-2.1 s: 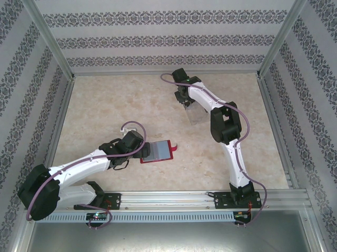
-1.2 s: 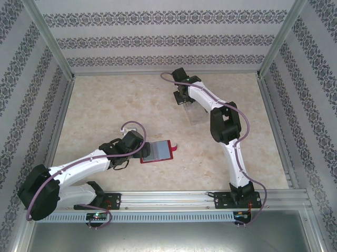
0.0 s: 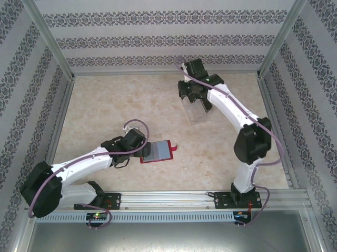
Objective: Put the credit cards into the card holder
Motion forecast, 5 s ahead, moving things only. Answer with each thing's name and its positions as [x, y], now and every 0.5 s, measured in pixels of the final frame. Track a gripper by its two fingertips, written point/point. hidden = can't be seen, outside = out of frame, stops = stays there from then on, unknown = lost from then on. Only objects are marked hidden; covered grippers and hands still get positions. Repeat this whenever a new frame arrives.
black credit card: [183, 89] [174, 120] [165, 139] [162, 143] [159, 147] [156, 151] [156, 151] [155, 151] [154, 151] stops
red card holder: [156, 152] [156, 152] [156, 152] [155, 152] [153, 153] [152, 153] [152, 153] [151, 153] stops
robot's left gripper: [127, 146]/[146, 147] [128, 149]/[146, 152] [129, 150]/[147, 153] [126, 151]/[145, 153] [125, 153]/[143, 154] [124, 153]/[143, 154] [124, 154]/[143, 154] [124, 154]/[142, 155] [119, 155]/[138, 156] stops
robot's right gripper: [183, 89]/[183, 89] [176, 125]/[176, 126] [168, 138]/[169, 138] [166, 143]/[166, 143] [162, 147]/[162, 147] [158, 150]/[158, 150] [159, 149]/[160, 149] [157, 150]/[157, 150] stops

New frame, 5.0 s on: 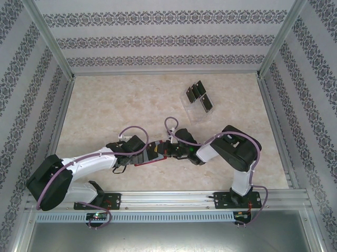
black credit card: [152, 151] [151, 152] [150, 152] [149, 153] [149, 153] [149, 153] [149, 153] [149, 153] [146, 154] [143, 155] [142, 155]
robot's left gripper: [119, 157]/[138, 156] [119, 157]/[138, 156] [119, 157]/[138, 156] [119, 157]/[138, 156] [119, 156]/[138, 155] [129, 147]/[148, 147] [137, 146]/[155, 147] [136, 147]/[154, 148] [131, 150]/[149, 151] [127, 152]/[146, 153] [129, 148]/[148, 149]

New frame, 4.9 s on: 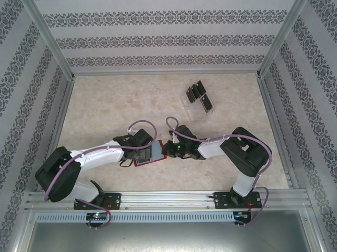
red card holder: [149, 153] [149, 153] [148, 154] [148, 154] [148, 154] [148, 154] [148, 154] [151, 153] [161, 151] stops
robot's left gripper: [127, 150]/[146, 151] [131, 147]/[149, 148] [128, 150]/[146, 151] [128, 146]/[147, 146] [122, 146]/[140, 142] [125, 149]/[141, 145] [129, 151]/[145, 147] [134, 149]/[148, 144] [152, 139]/[166, 136] [164, 140]/[178, 137] [165, 134]/[179, 130]
robot's right gripper: [161, 152]/[162, 152] [161, 152]/[162, 152] [161, 152]/[162, 152] [161, 151]/[161, 151] [161, 131]/[168, 131] [165, 141]/[171, 141] [169, 142]/[169, 142] [169, 142]/[169, 142] [172, 142]/[172, 142] [180, 143]/[186, 144] [172, 146]/[172, 146]

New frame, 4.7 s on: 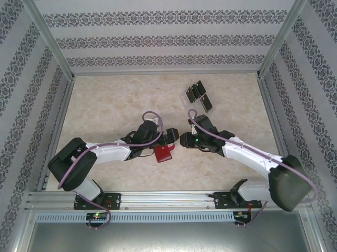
robot's left gripper: [164, 138]/[178, 134] [163, 135]/[177, 131] [150, 117]/[164, 112] [134, 143]/[151, 141] [138, 147]/[155, 145] stops
robot's right gripper: [181, 141]/[185, 141] [169, 148]/[169, 148] [166, 155]/[166, 155] [165, 155]/[165, 155] [164, 155]/[165, 155] [164, 155]/[164, 155] [164, 155]/[164, 155] [169, 139]/[172, 139] [173, 142]/[177, 142] [173, 144]/[175, 144] [173, 145]/[175, 145]

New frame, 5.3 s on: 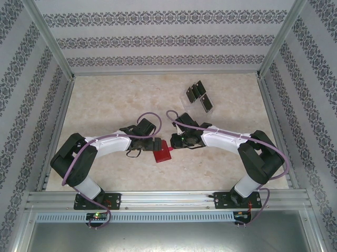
robot's right gripper: [173, 144]/[175, 144] [174, 144]/[174, 144] [169, 143]/[169, 143] [164, 148]/[164, 148] [163, 148]/[163, 148] [162, 149]/[163, 149] stops

